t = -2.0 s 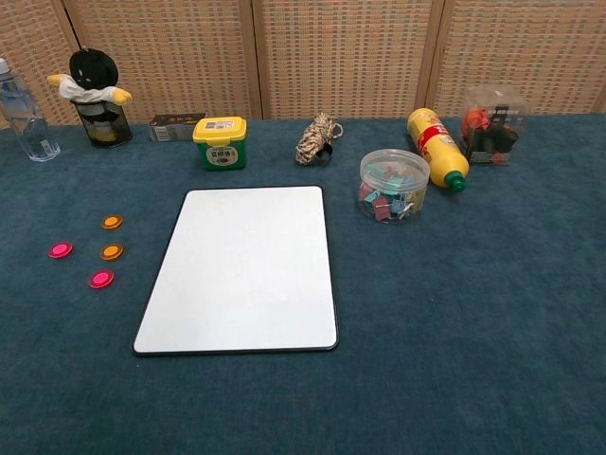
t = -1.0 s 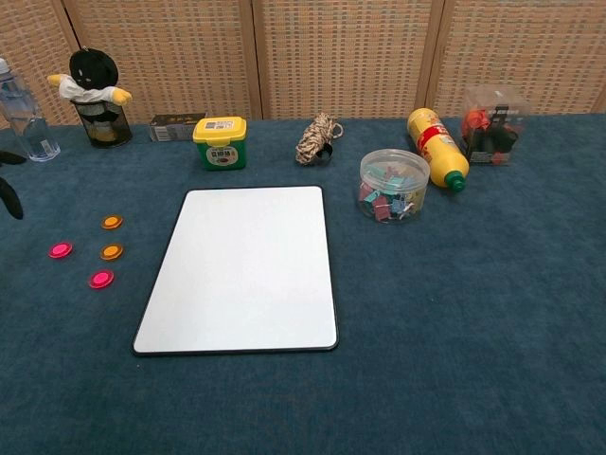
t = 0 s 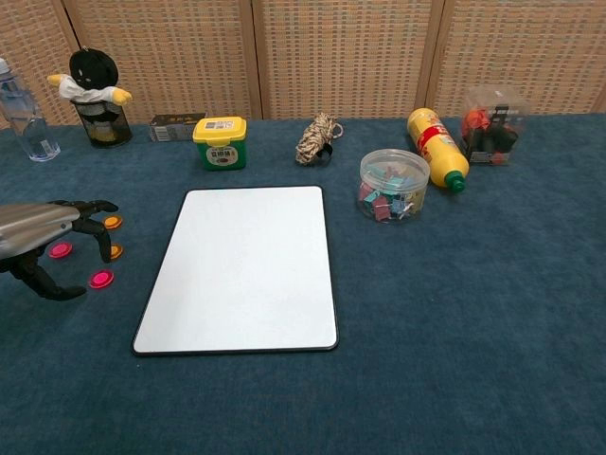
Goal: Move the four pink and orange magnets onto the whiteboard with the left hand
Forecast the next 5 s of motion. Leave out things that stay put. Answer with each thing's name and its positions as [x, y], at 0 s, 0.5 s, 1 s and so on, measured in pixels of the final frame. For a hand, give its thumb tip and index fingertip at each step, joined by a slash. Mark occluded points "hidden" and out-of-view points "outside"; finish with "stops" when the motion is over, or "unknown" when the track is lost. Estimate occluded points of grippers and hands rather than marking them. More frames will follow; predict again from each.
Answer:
pink round magnet: [101, 279] [101, 279] [104, 273] [177, 287] [178, 317] stops
orange round magnet: [112, 252] [112, 252] [112, 252] hidden [112, 252] [112, 252] [111, 253] [113, 252] [171, 265] [231, 306] [239, 317]
left robot hand: [85, 290]/[107, 262] [96, 293]/[114, 270] [100, 284]/[116, 264] [172, 301]/[189, 279] [141, 268]/[177, 209] [110, 257]/[132, 223] [102, 260]/[116, 238] [108, 263]/[119, 242] [164, 276]/[178, 253] [215, 315]/[251, 262] [126, 261]/[151, 225]

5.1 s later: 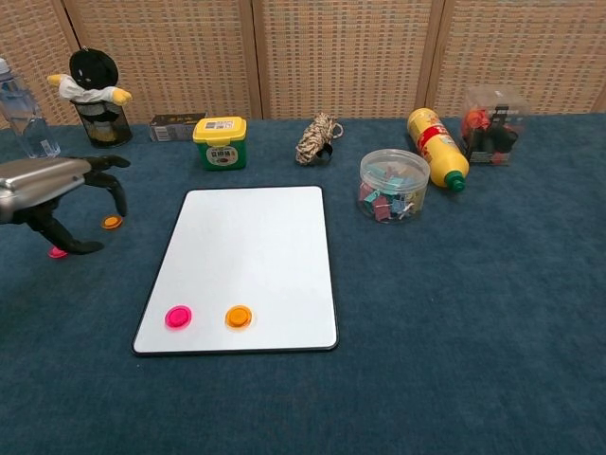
pink round magnet: [61, 250] [61, 250] [61, 251] [62, 250] [83, 250] [155, 265] [184, 277] [190, 280] stops
left robot hand: [102, 246]/[123, 215] [39, 248]/[55, 223] [47, 257]/[60, 235] [55, 260]/[65, 241] [77, 260]/[86, 240] [144, 273]/[159, 248] [164, 274]/[191, 235] [107, 236]/[133, 197] [79, 223]/[99, 192] [101, 233]/[116, 209] [111, 232]/[121, 215]

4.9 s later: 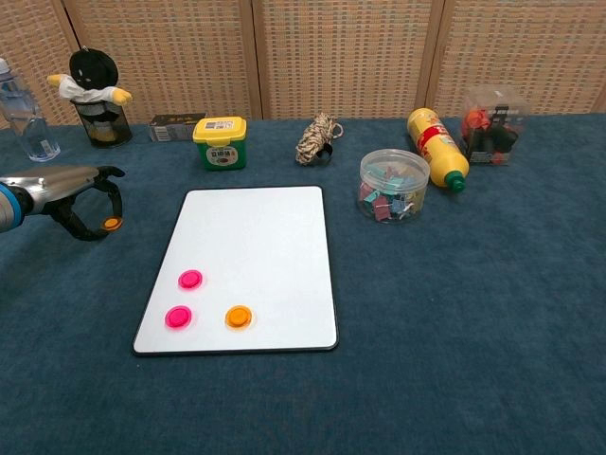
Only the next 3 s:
orange round magnet: [112, 224] [130, 217] [211, 244] [237, 268] [237, 269] [237, 277] [237, 279]
left robot hand: [107, 233]/[117, 216] [127, 227]/[134, 209] [206, 256]/[217, 236] [233, 281]/[244, 260] [234, 283]/[242, 261] [230, 288]/[252, 257] [204, 257]/[237, 181]

